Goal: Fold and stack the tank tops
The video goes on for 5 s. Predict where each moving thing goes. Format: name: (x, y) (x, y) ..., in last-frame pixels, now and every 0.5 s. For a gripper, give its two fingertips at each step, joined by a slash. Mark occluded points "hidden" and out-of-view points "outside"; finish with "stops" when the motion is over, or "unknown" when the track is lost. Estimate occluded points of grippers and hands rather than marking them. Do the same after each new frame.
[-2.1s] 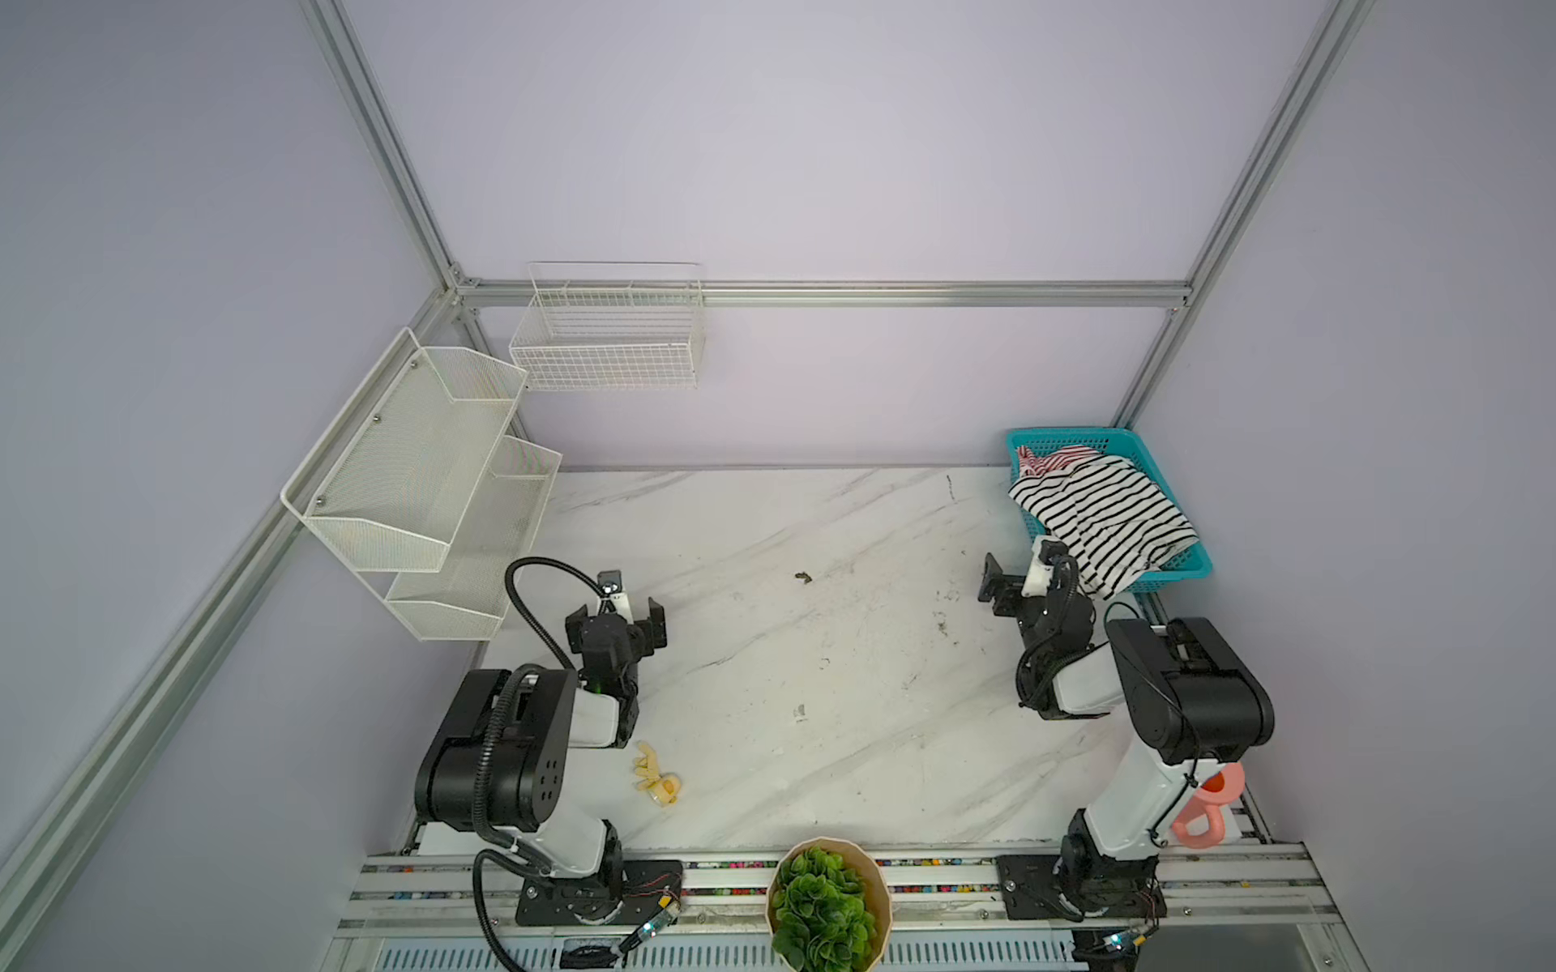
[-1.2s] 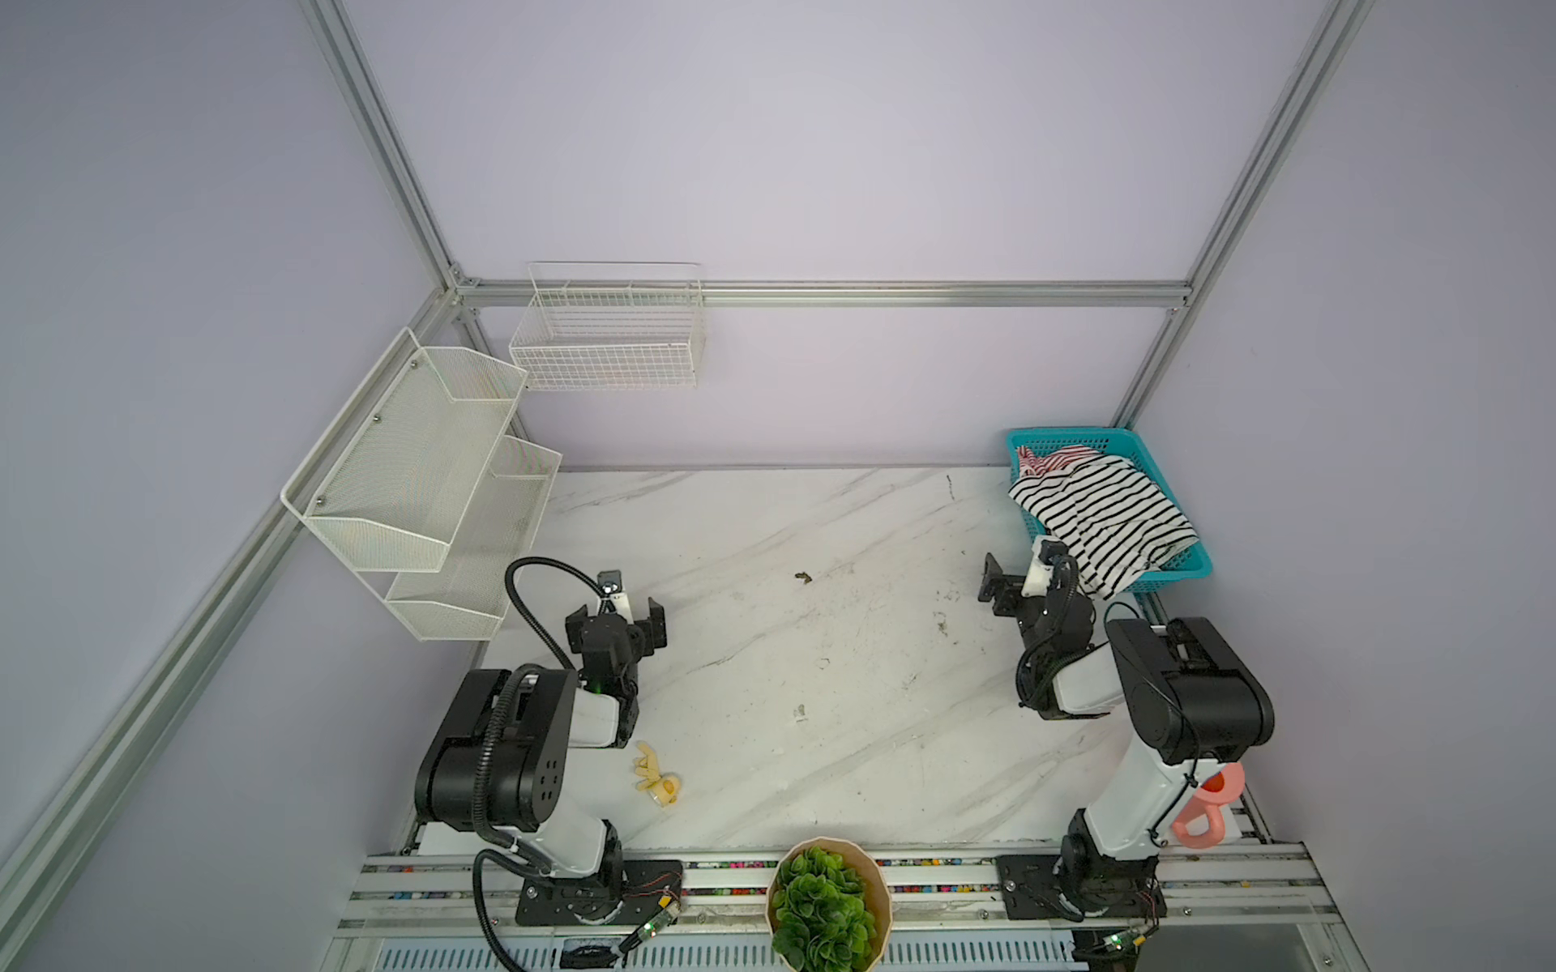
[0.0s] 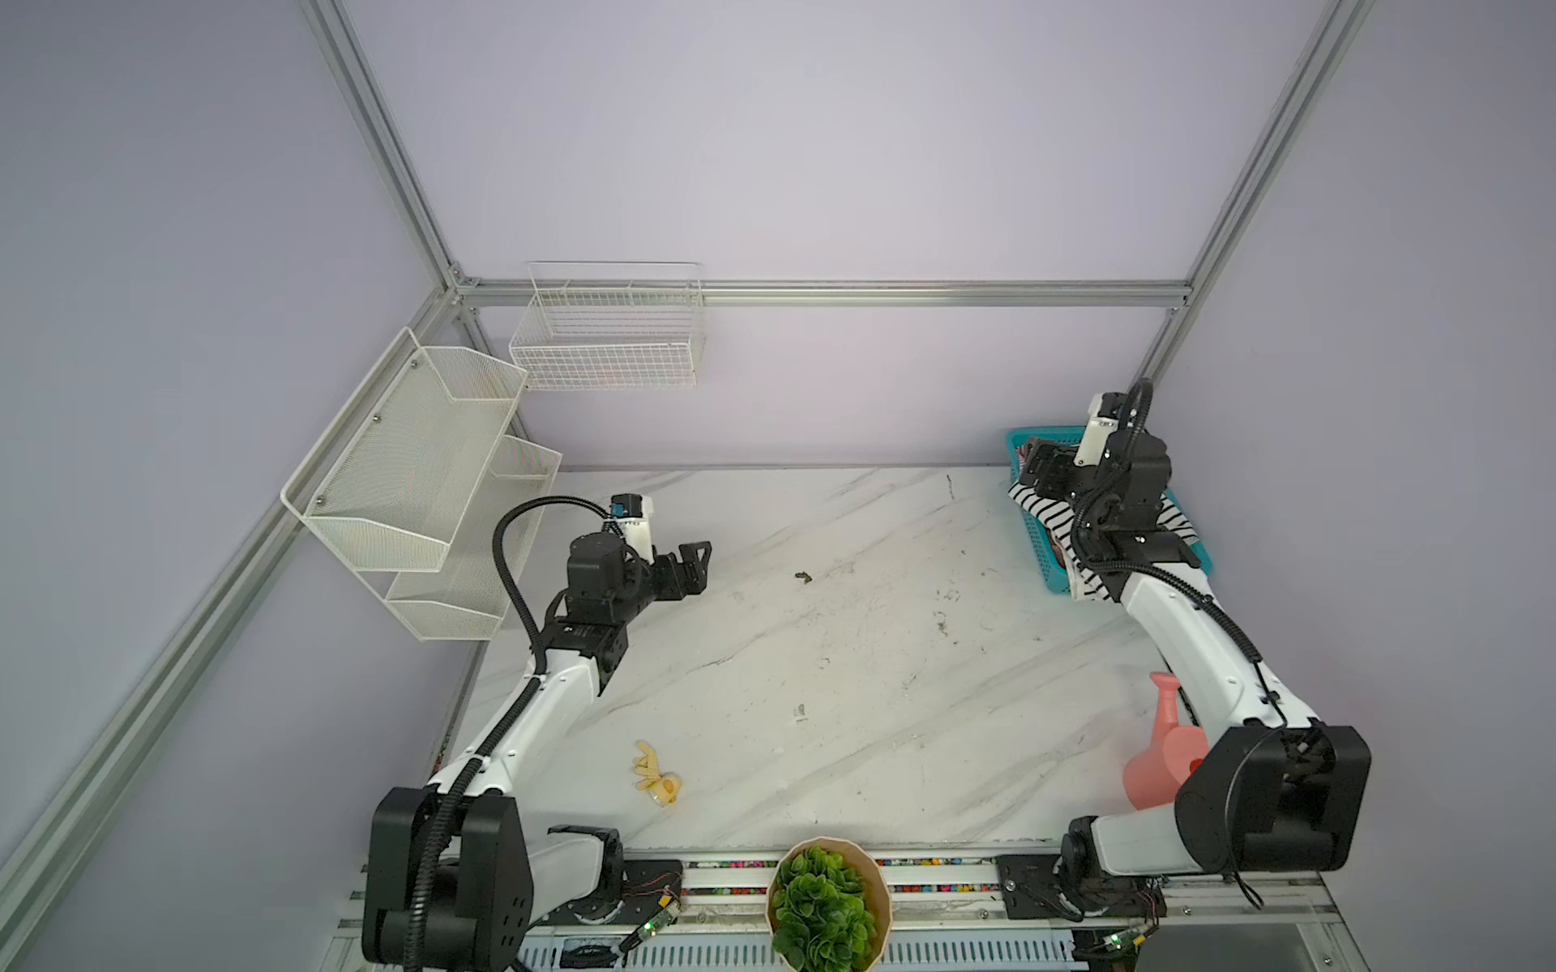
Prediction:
black and white striped tank top: (1104, 520) (1104, 520) (1104, 520) (1104, 520) (1104, 520) (1104, 520) (1108, 517) (1127, 499) (1040, 454) (979, 454) (936, 547)
robot's left gripper: (658, 550)/(708, 547) (720, 576)/(762, 572) (753, 585)/(794, 583) (765, 591)/(805, 591) (771, 595)/(811, 595) (778, 594)/(818, 594) (780, 595)/(821, 596) (780, 596)/(822, 597) (768, 589)/(813, 591) (744, 577)/(795, 582) (707, 559)/(764, 566)
robot's right gripper: (1031, 442)/(1087, 452) (1057, 498)/(1095, 510) (1075, 537)/(1109, 554) (1096, 560)/(1121, 577) (1093, 574)/(1114, 593) (1093, 588)/(1100, 596) (1123, 552)/(1124, 552) (1193, 393)/(1193, 394) (1045, 248)/(1045, 248) (943, 286)/(943, 286) (781, 511)/(781, 511)

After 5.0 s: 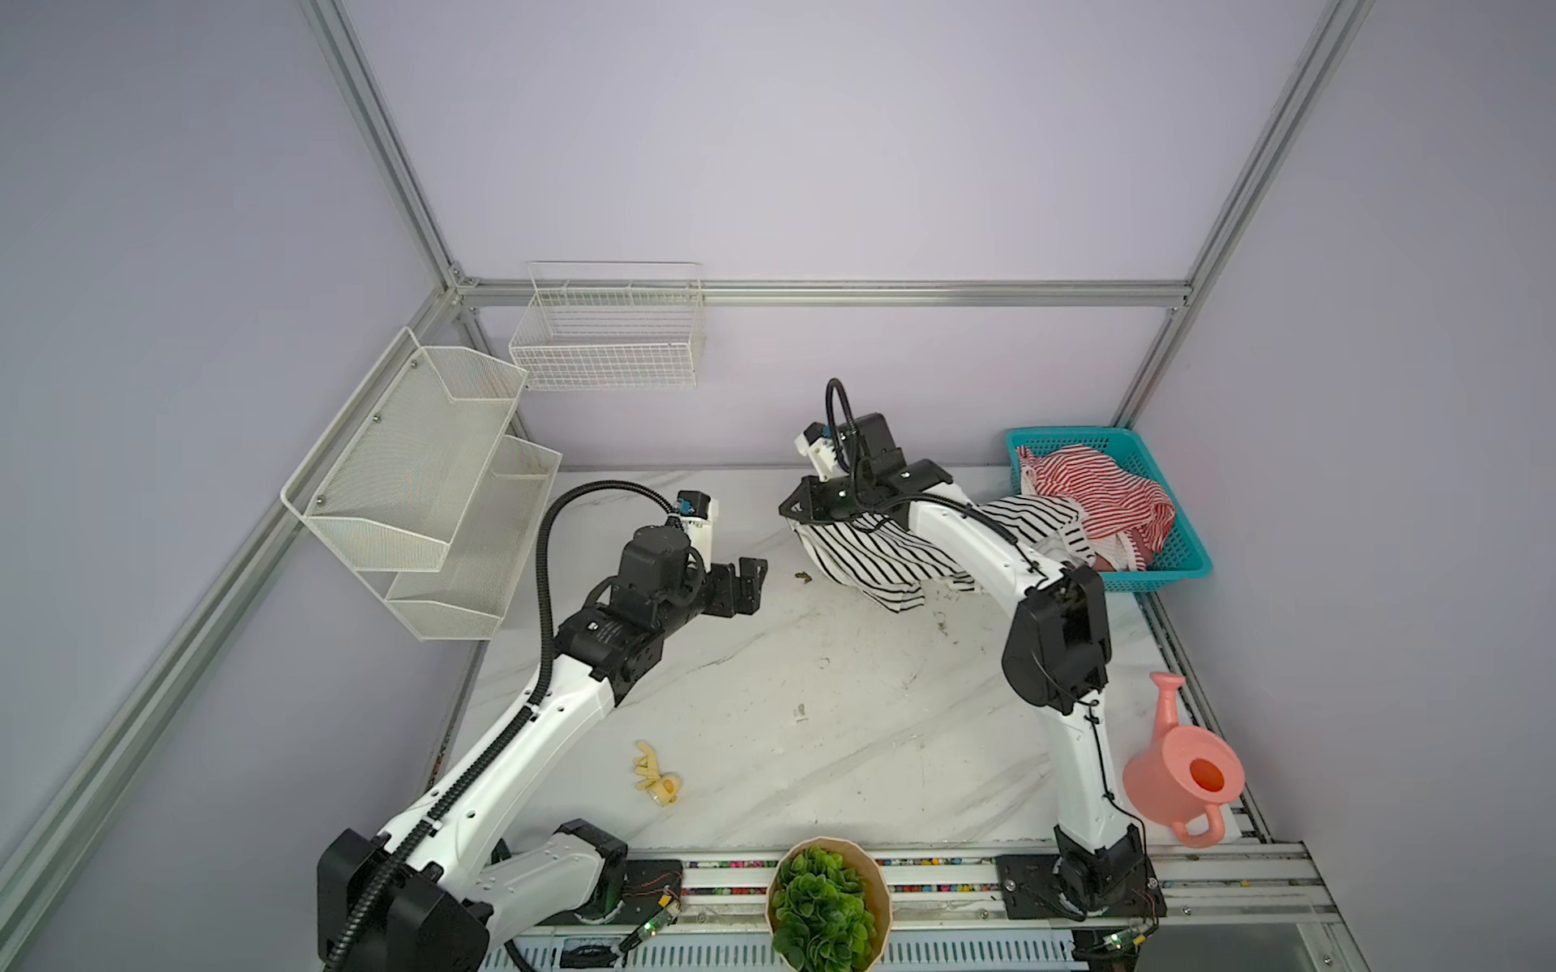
robot's left gripper: (707, 559)/(764, 566) (705, 567)/(760, 575) (728, 563)/(778, 570) (748, 548)/(795, 556) (767, 551)/(802, 561) (766, 559)/(797, 569) (769, 561)/(798, 570) (777, 563)/(791, 568) (778, 564)/(790, 567) (778, 564)/(790, 567) (776, 547)/(776, 547)
robot's right gripper: (781, 511)/(782, 511) (763, 528)/(792, 529) (810, 556)/(844, 553) (863, 587)/(892, 586) (908, 599)/(930, 603) (920, 602)/(930, 606) (924, 604)/(935, 608) (918, 603)/(931, 609) (914, 593)/(927, 600) (915, 599)/(918, 601) (930, 553)/(931, 553)

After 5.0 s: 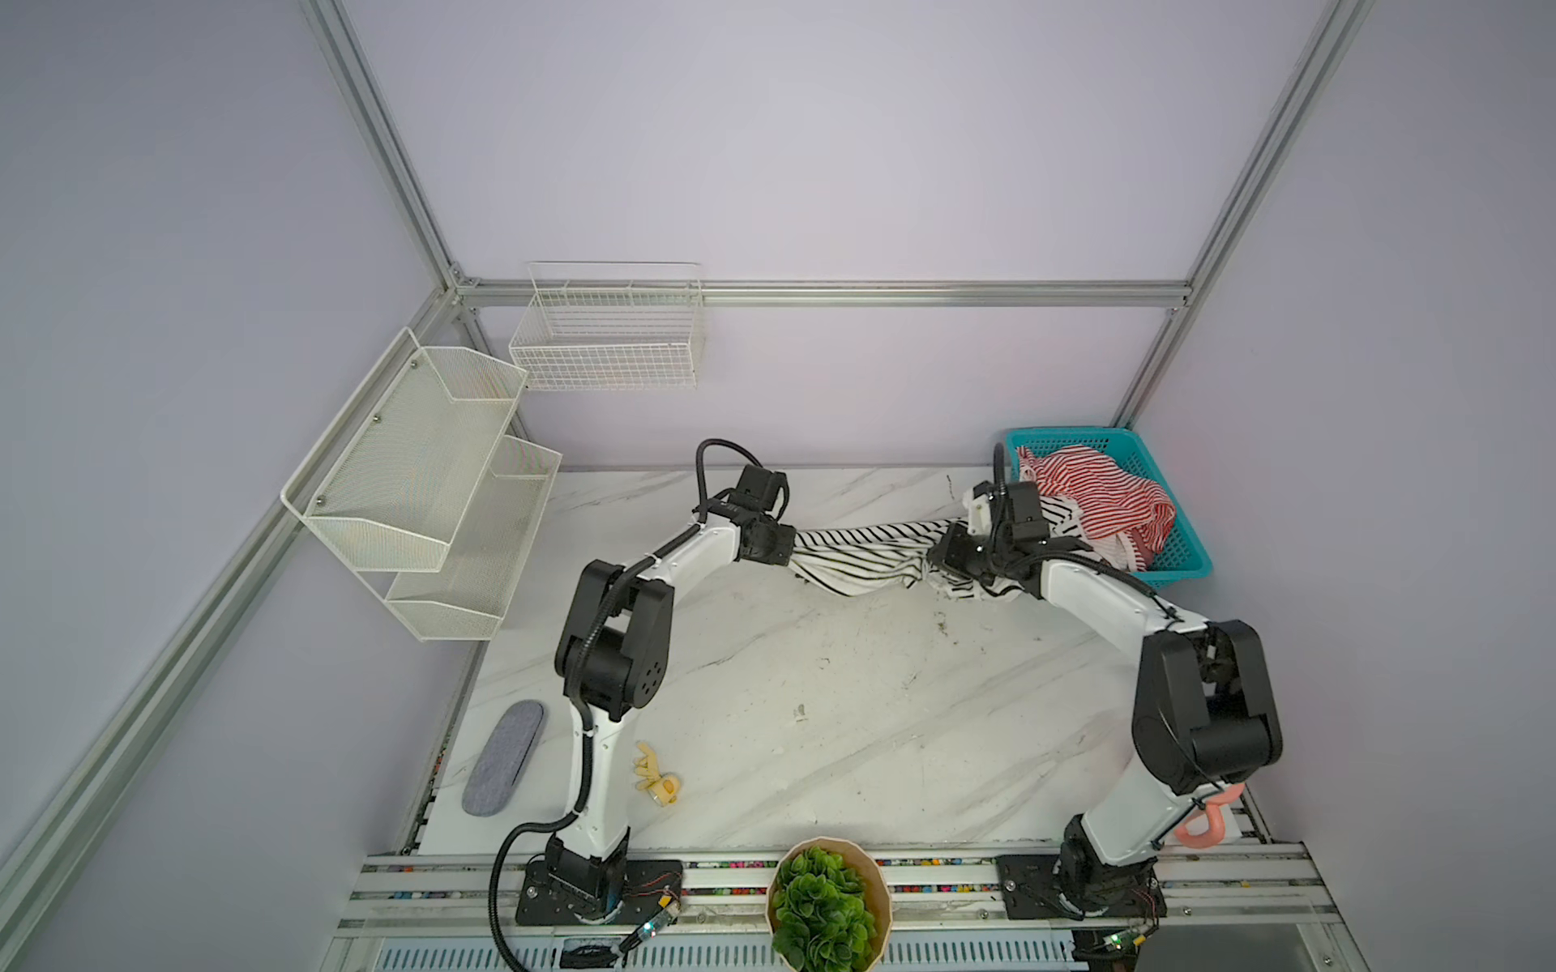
black and white striped tank top: (929, 549) (870, 452) (821, 494) (813, 553) (800, 590) (800, 590) (800, 590) (800, 590) (800, 590) (801, 581) (806, 553)
robot's left gripper: (776, 547)/(776, 547) (719, 347)/(719, 347) (730, 453)/(731, 453) (725, 573)/(726, 573) (725, 593)/(725, 593) (724, 593)/(725, 592) (724, 597)/(725, 597) (724, 603)/(725, 603) (724, 604)/(725, 604) (720, 609)/(720, 609) (688, 498)/(689, 498)
robot's right gripper: (930, 554)/(931, 554) (941, 360)/(942, 360) (914, 480)/(914, 480) (917, 593)/(930, 598) (843, 649)/(860, 652) (842, 666)/(860, 669) (847, 681)/(865, 685) (830, 684)/(850, 688) (835, 688)/(849, 690) (844, 663)/(844, 663) (926, 488)/(926, 488)

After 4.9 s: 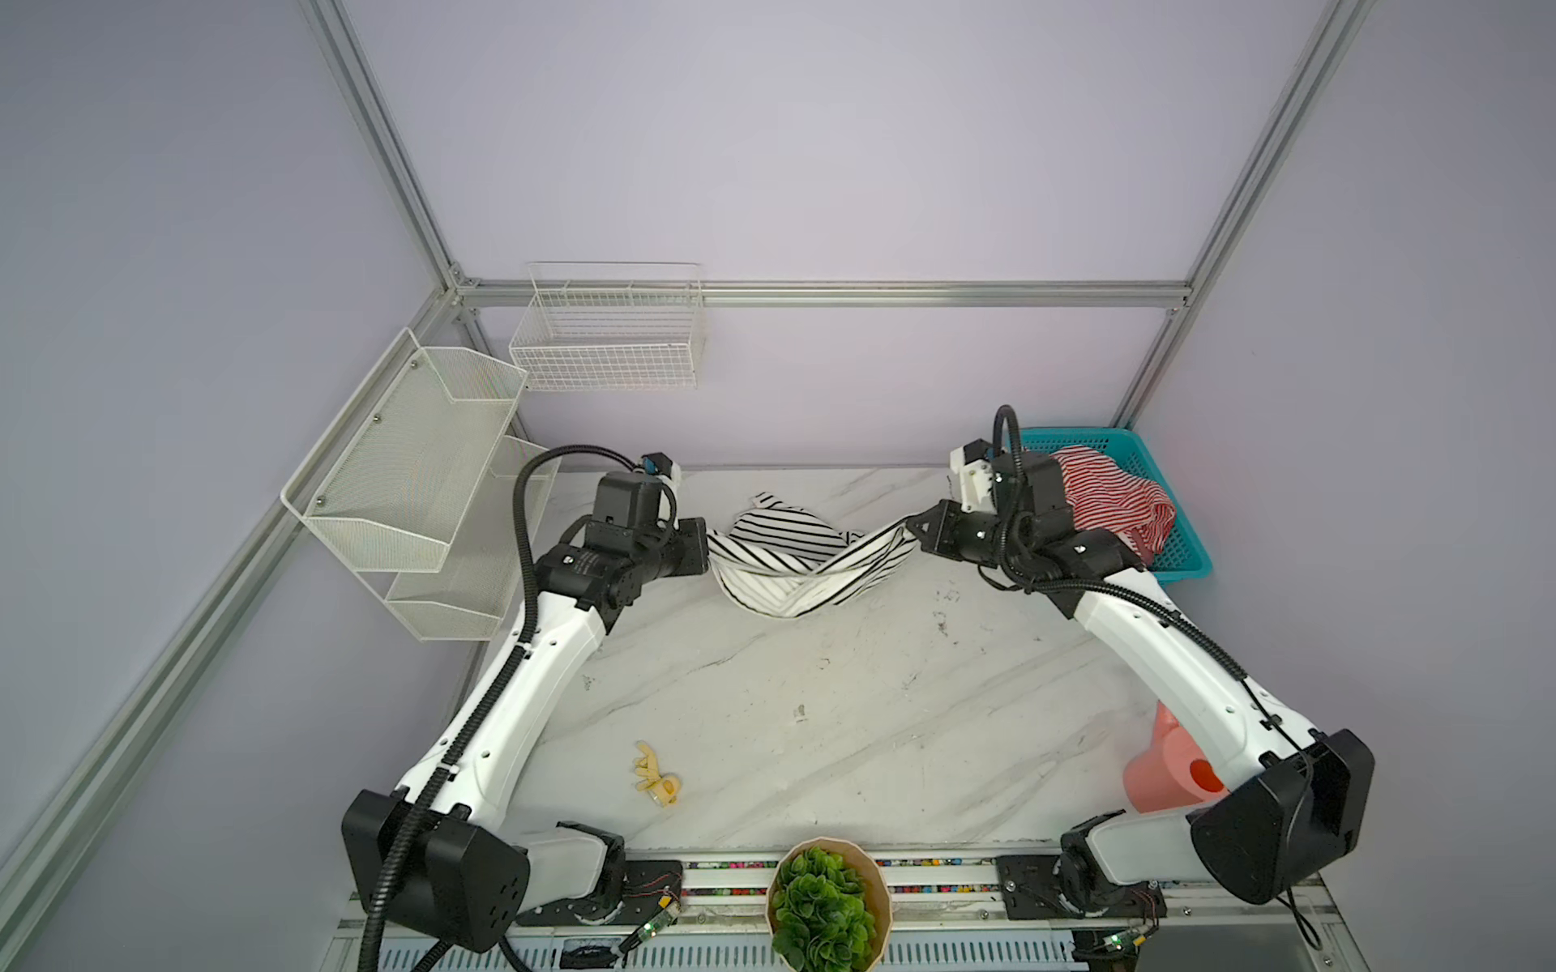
black and white striped tank top: (802, 556) (818, 542) (832, 530) (832, 533) (832, 536) (833, 573) (834, 595) (834, 595) (834, 595) (840, 605) (839, 607)
robot's left gripper: (699, 539)/(699, 539) (665, 448)/(666, 448) (698, 445)/(698, 445) (703, 314)/(703, 313) (719, 507)/(720, 507) (736, 661)/(737, 660) (706, 708)/(740, 697) (745, 568)/(765, 564) (762, 548)/(776, 545) (743, 569)/(753, 567) (731, 624)/(737, 621)
robot's right gripper: (906, 526)/(907, 526) (976, 399)/(977, 399) (957, 401)/(958, 401) (985, 309)/(985, 309) (965, 503)/(965, 503) (968, 617)/(972, 620) (981, 635)/(994, 643) (891, 640)/(899, 643) (883, 655)/(891, 658) (913, 640)/(922, 645) (928, 586)/(935, 589)

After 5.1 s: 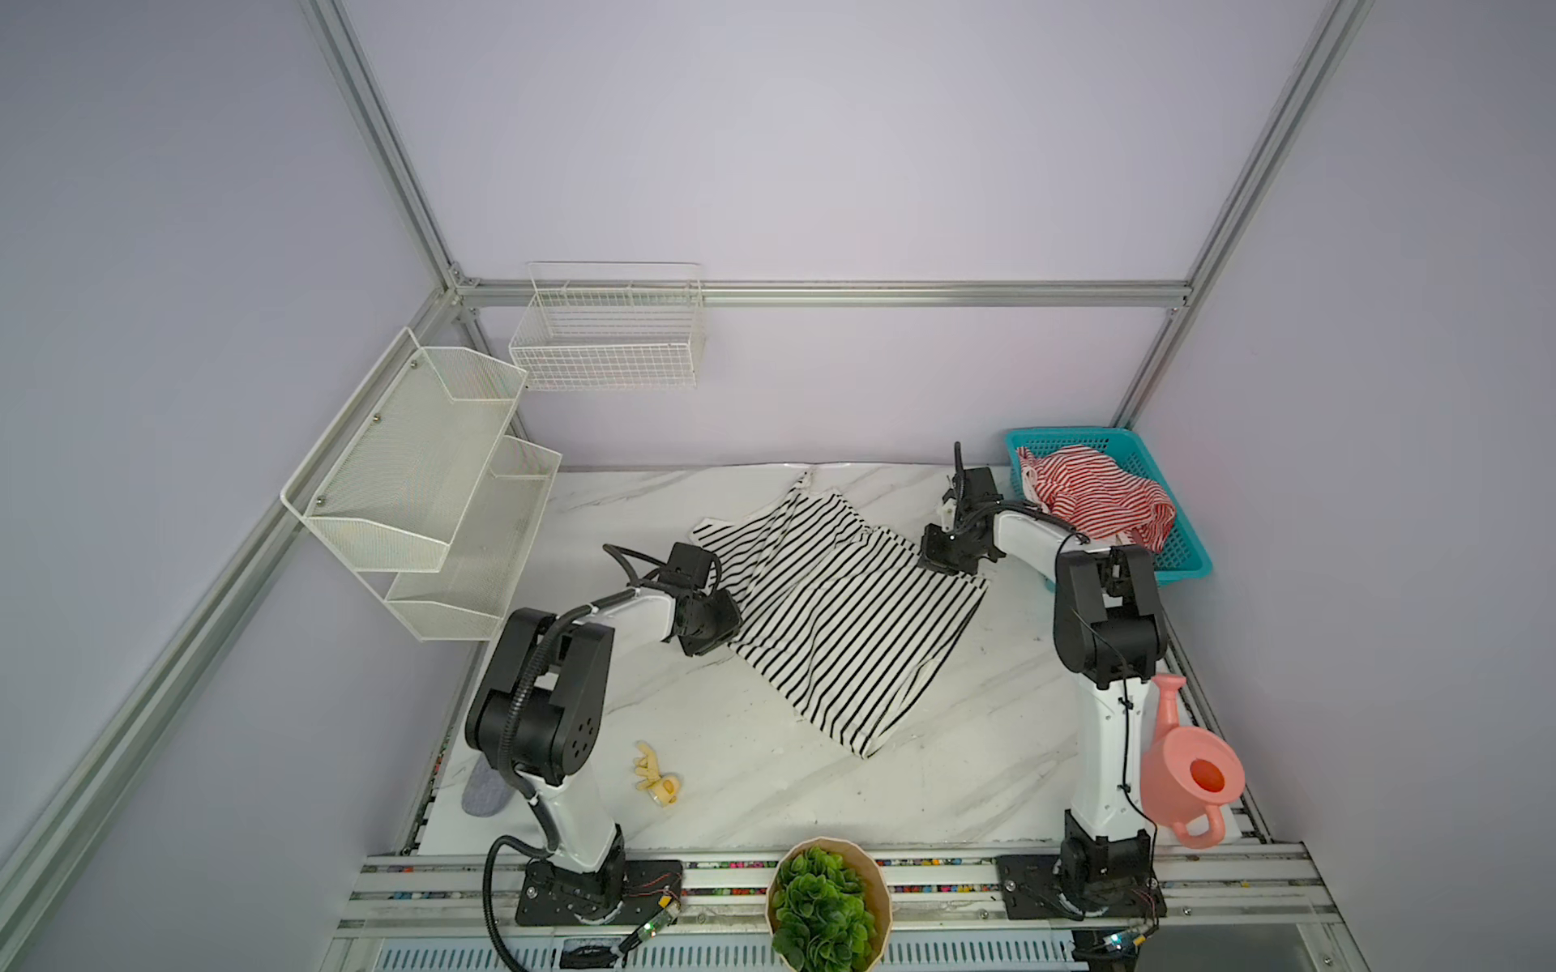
robot's left gripper: (732, 639)/(738, 636) (735, 649)/(746, 642) (734, 539)/(741, 535) (723, 577)/(727, 575) (694, 616)/(698, 614) (674, 629)/(688, 620) (692, 607)/(729, 595) (709, 694)/(739, 688) stops
robot's right gripper: (920, 565)/(925, 566) (912, 543)/(918, 545) (887, 566)/(891, 567) (900, 616)/(904, 617) (924, 589)/(928, 591) (912, 571)/(917, 573) (939, 582)/(958, 587) (959, 647)/(970, 651) (956, 672)/(976, 680) stops

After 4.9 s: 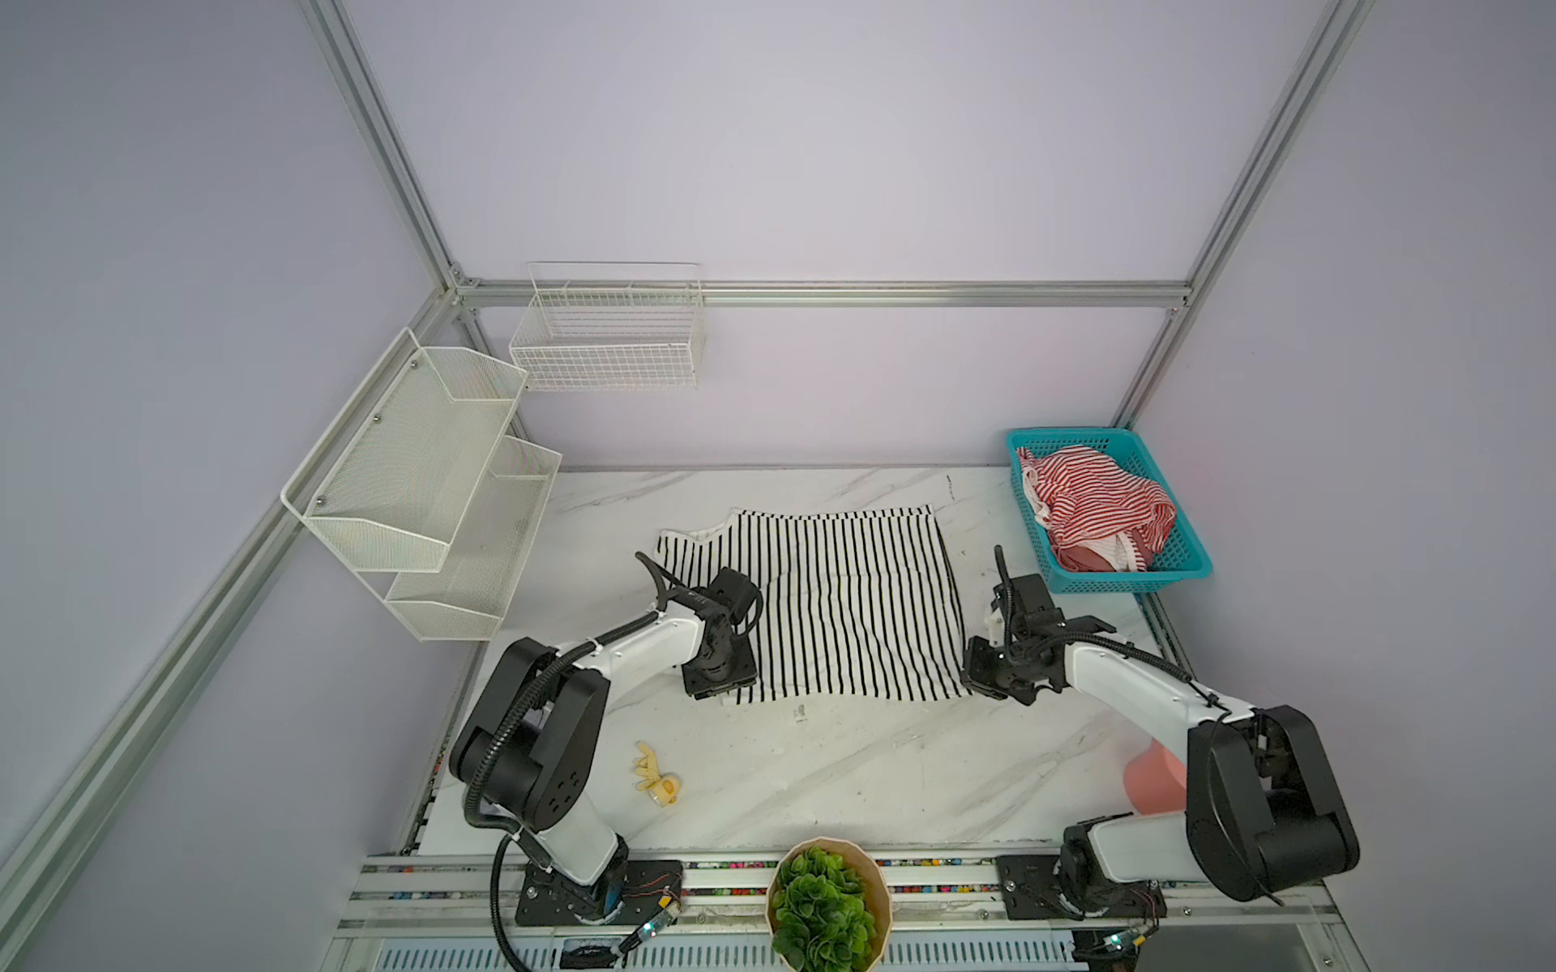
robot's left gripper: (717, 691)/(744, 683) (720, 700)/(739, 694) (726, 704)/(736, 700) (728, 696)/(729, 696) (729, 649)/(730, 649) (737, 609)/(737, 609) (731, 606)/(741, 605) (676, 572)/(703, 570) (646, 634)/(672, 634) stops
robot's right gripper: (965, 682)/(965, 682) (969, 674)/(970, 674) (971, 680)/(971, 680) (973, 670)/(974, 670) (970, 638)/(970, 639) (966, 605)/(967, 605) (952, 593)/(953, 594) (948, 571)/(964, 578) (934, 586)/(949, 592) (927, 590)/(942, 596) (926, 596)/(938, 601)

